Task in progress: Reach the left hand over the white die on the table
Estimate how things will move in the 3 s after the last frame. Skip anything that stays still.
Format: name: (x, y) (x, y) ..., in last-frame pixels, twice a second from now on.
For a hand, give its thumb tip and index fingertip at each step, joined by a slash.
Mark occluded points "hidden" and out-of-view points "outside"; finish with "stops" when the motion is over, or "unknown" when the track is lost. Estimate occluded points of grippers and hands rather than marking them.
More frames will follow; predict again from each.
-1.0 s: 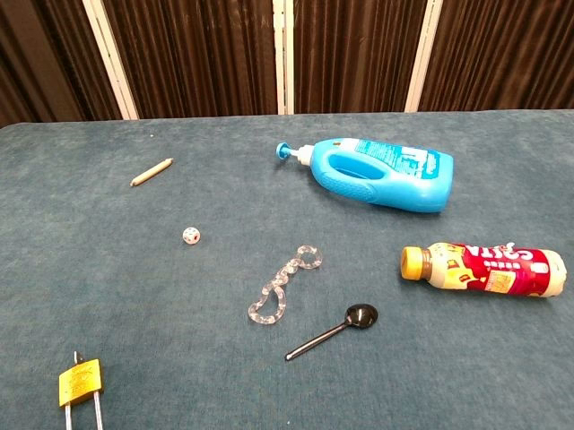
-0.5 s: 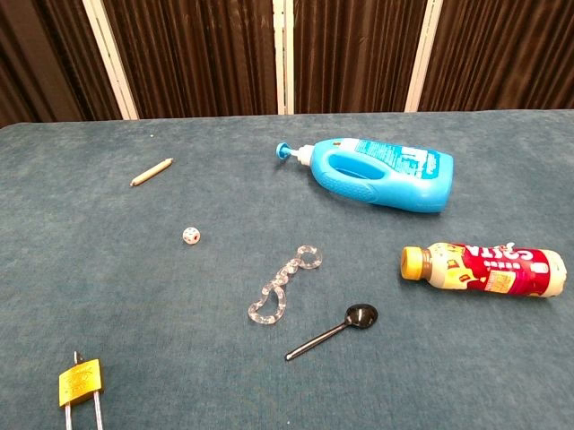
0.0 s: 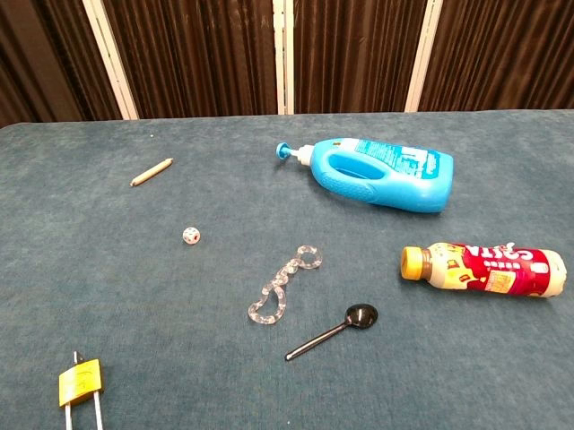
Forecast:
white die: (191, 236) (191, 236) (191, 236) (191, 236) (196, 235) (210, 194) (271, 224)
left robot hand: outside (138, 194)/(158, 163) (165, 224)/(188, 196) (182, 243)/(204, 217) (193, 242)/(205, 231) (206, 203)/(220, 189) (217, 166)/(249, 112)

